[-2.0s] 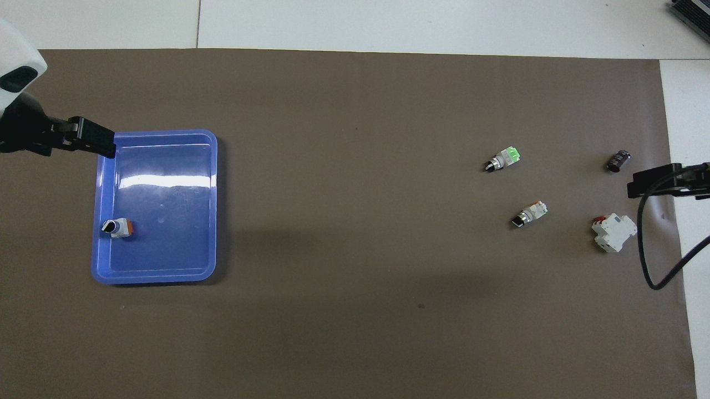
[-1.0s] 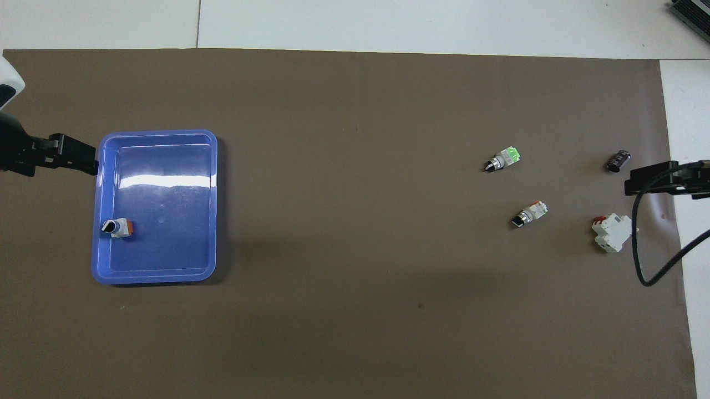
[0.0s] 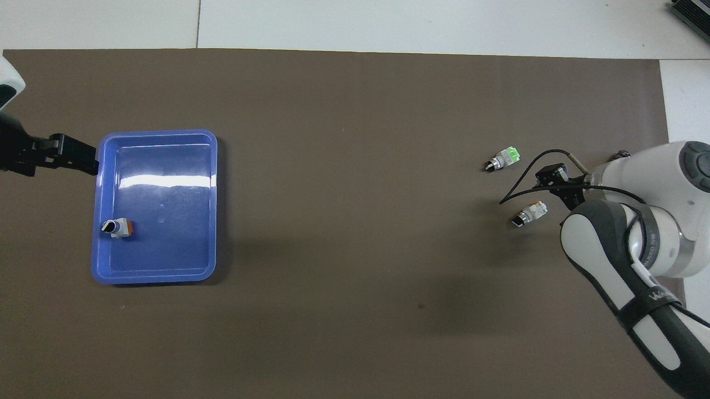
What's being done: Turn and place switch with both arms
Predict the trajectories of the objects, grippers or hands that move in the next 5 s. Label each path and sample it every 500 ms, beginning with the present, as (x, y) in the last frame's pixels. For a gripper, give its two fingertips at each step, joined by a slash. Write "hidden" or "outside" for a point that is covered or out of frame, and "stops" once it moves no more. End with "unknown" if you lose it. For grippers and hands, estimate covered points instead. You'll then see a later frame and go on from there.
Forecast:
white and orange rotary switch with black knob: (530, 214) (530, 214) (530, 215) (499, 204) (440, 181) (380, 175) (312, 185) (289, 186) stops
robot's left gripper: (92, 168)/(32, 169) (92, 168)/(32, 169) (92, 168)/(32, 169) (92, 168)/(32, 169) (93, 167)/(33, 167) (142, 168)/(91, 178) (227, 160)/(195, 191) (252, 163)/(238, 185) (274, 161)/(263, 178) (271, 164)/(262, 177) (269, 164)/(258, 181)
robot's right gripper: (562, 223)/(537, 190) (552, 229)/(531, 196) (539, 228)/(527, 206) (517, 216)/(511, 203) (444, 189)/(442, 173) (355, 189)/(355, 170) (292, 197)/(293, 178) (286, 197)/(287, 177) stops

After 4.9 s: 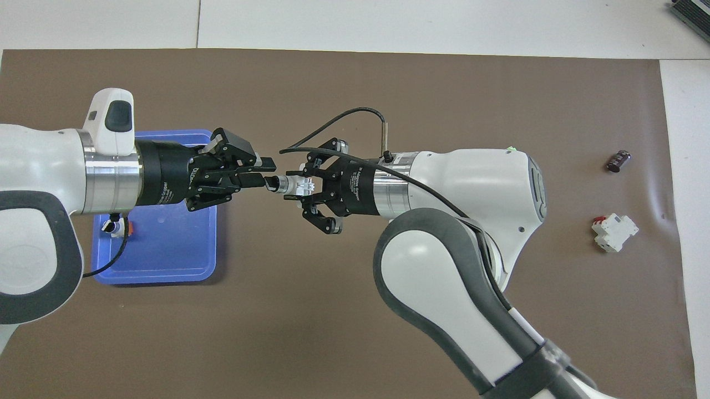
white and orange rotary switch with black knob: (291, 184) (288, 184) (288, 184) (288, 184) (288, 183) (288, 183) (287, 185) (284, 188) (282, 191) (279, 193) (261, 197)
robot's left gripper: (270, 164)/(259, 181) (265, 169)/(256, 183) (271, 172)/(262, 185) (271, 178)/(267, 183) (270, 179)/(267, 183) (270, 178)/(267, 183) (268, 179)/(267, 185) (263, 182)/(265, 188) (260, 186)/(263, 191) (258, 189)/(261, 194) (244, 193)/(246, 198)

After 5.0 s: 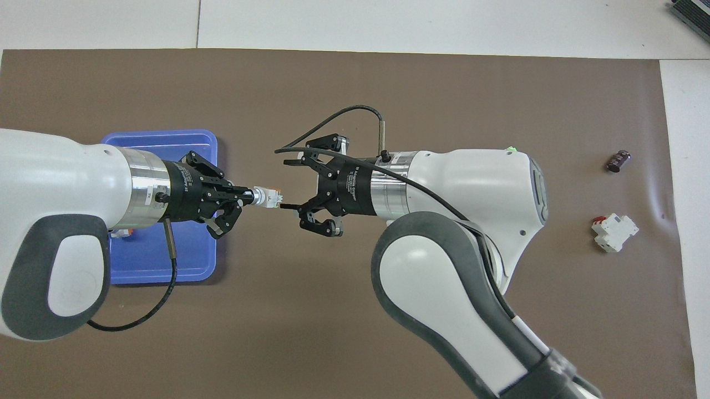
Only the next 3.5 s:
white and orange rotary switch with black knob: (261, 197) (237, 197) (191, 209) (160, 220) (166, 229) stops
robot's left gripper: (244, 193)/(246, 198) (223, 192)/(224, 197) (180, 201)/(177, 205) (146, 215)/(141, 216) (158, 225)/(153, 225) (157, 225)/(152, 224) (156, 208)/(127, 204) (127, 199)/(89, 193)
robot's right gripper: (284, 201)/(287, 165) (377, 191)/(371, 137) (527, 178)/(488, 145) (690, 182)/(629, 161) (694, 197)/(629, 184) (703, 202)/(636, 189) stops

